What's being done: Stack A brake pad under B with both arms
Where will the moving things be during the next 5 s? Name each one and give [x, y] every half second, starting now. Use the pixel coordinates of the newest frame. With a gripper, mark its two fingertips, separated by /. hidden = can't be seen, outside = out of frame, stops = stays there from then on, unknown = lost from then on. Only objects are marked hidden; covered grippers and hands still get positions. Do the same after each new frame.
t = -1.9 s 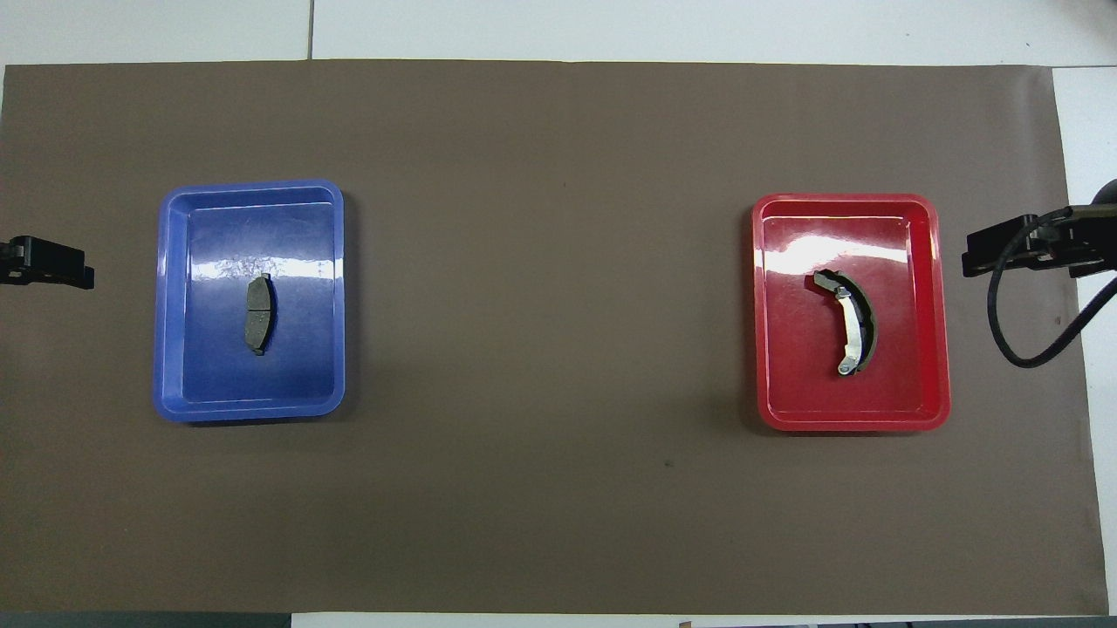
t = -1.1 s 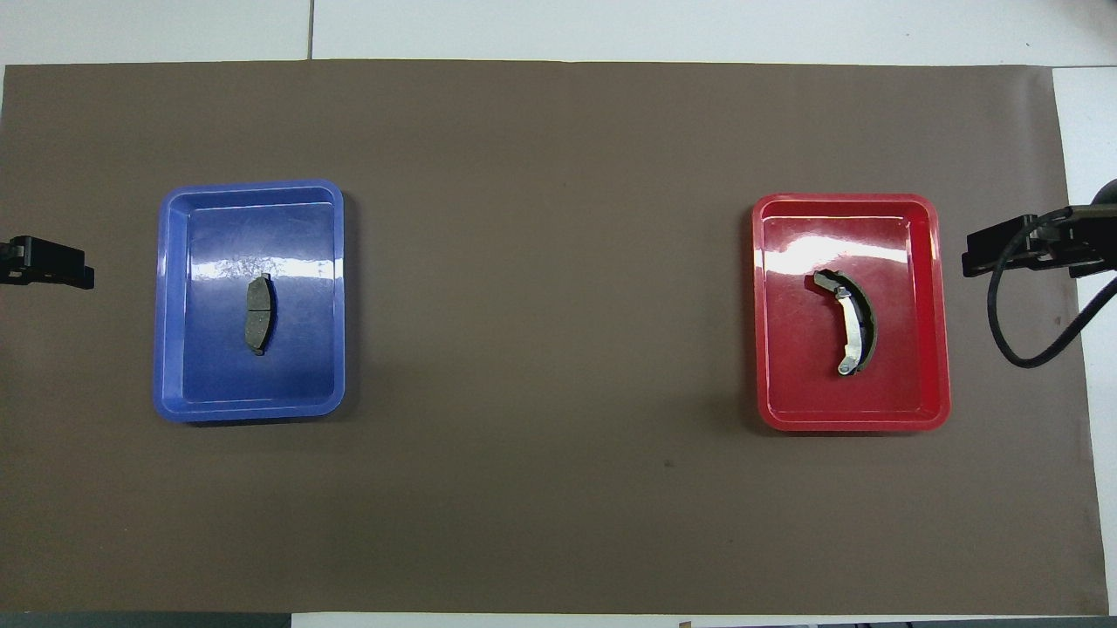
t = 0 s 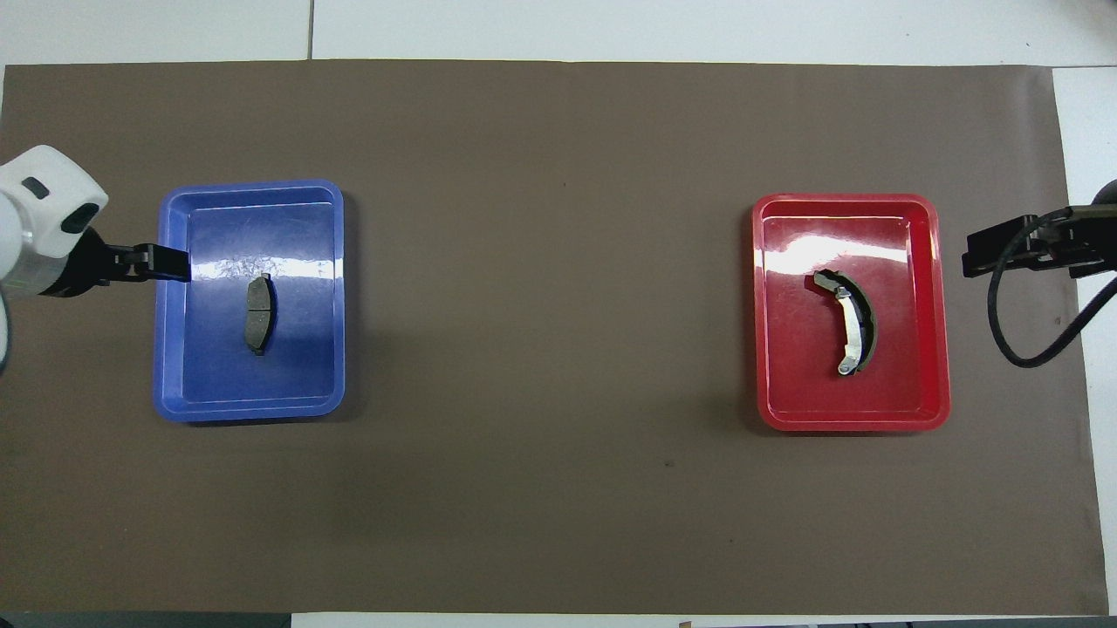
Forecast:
small dark brake pad: [258, 314] [258, 314] [258, 314] [255, 314] [265, 297] [391, 299] [505, 326] [538, 324] [546, 314] stops
curved brake shoe: [848, 321] [848, 321] [848, 321] [848, 321] [848, 321] [848, 321] [858, 305] [862, 298] [861, 295] [810, 274] [690, 296]
robot's left gripper: [171, 270]/[93, 274] [259, 290]/[195, 293] [273, 309]/[213, 313] [270, 309]/[228, 311] [261, 296]/[235, 298] [400, 274]/[374, 273] [517, 324]/[491, 324] [550, 313]/[524, 313] [568, 307]/[528, 308] [540, 282]/[479, 286] [349, 261]/[280, 256]
robot's right gripper: [1073, 265]/[972, 265] [1056, 272]/[961, 271] [937, 311]/[867, 316] [906, 315]/[843, 324] [891, 319]/[831, 326] [873, 324]/[838, 328] [876, 309]/[848, 313] [883, 298]/[855, 302] [880, 298]/[852, 302] [833, 284]/[802, 284] [711, 306]/[679, 305]

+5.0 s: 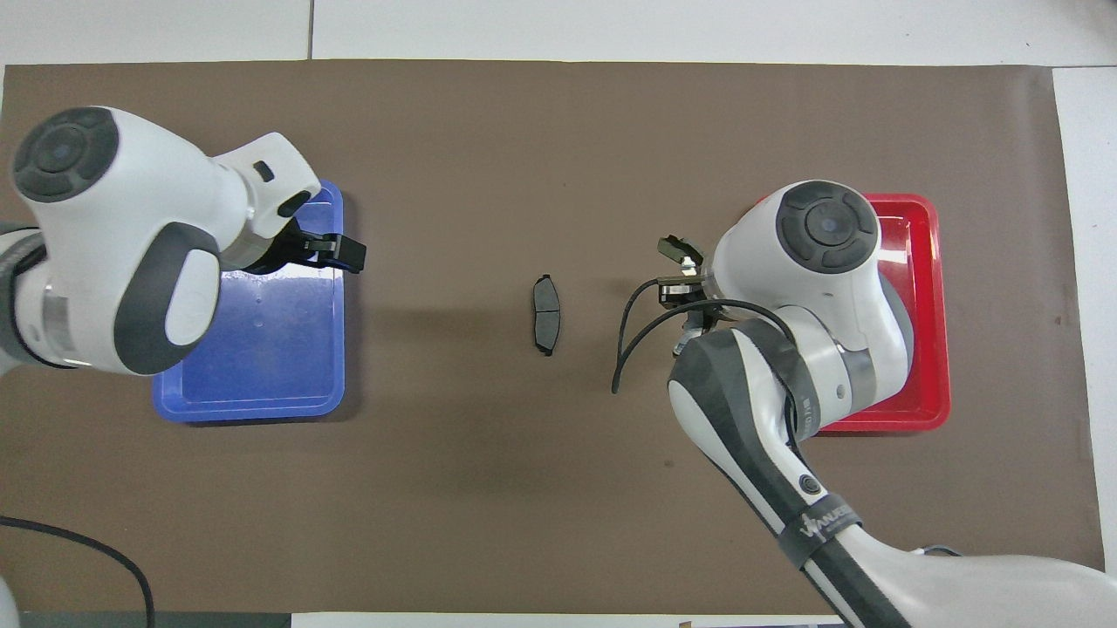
curved brake shoe: [696, 295] [604, 310] hidden hidden hidden hidden [550, 316] stops
robot's left gripper: [360, 261]/[291, 256] [162, 275]/[81, 262] [49, 282]/outside [42, 283]/outside [40, 283]/outside [40, 283]/outside [40, 283]/outside [40, 283]/outside [48, 276]/outside stops
robot's right gripper: [716, 304]/[685, 304] [596, 325]/[566, 322] [575, 326]/[547, 324] [580, 324]/[553, 322] [579, 325]/[552, 325] [574, 324]/[547, 323] [574, 324]/[546, 323] [574, 324]/[546, 323] [577, 321]/[549, 320] [579, 319]/[552, 318] [585, 323]/[528, 321]

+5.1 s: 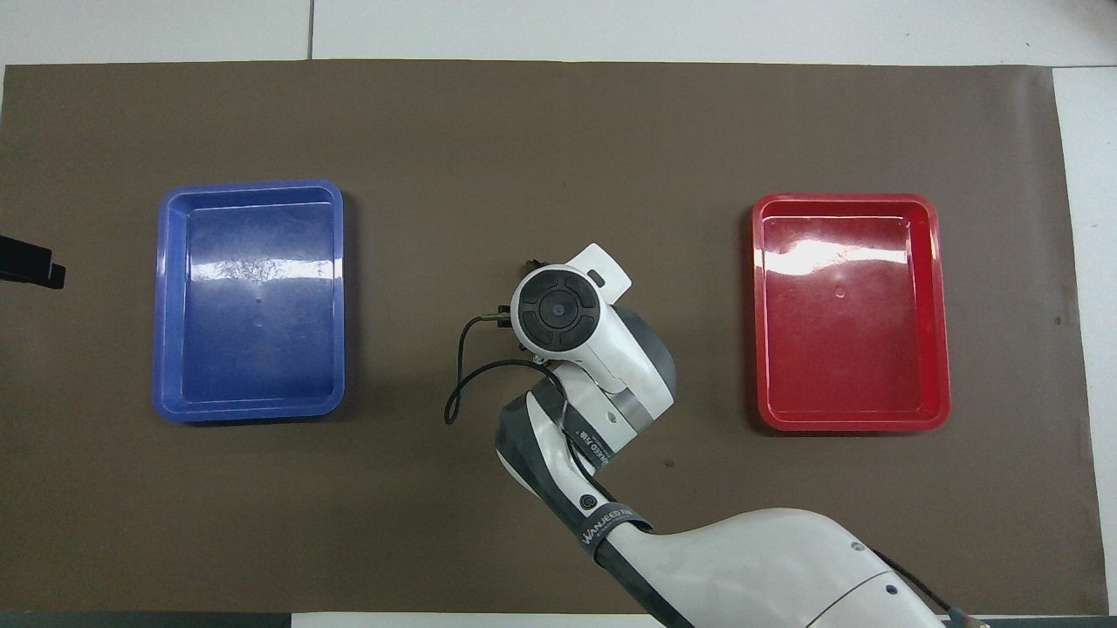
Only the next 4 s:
robot's right gripper: [587, 320]/[526, 319] [719, 237]/[649, 225] [925, 224]/[838, 213] [1051, 289]/[951, 274] [1086, 287]/[983, 274] [1088, 287]/[986, 273] [1101, 293]/[996, 284] stops

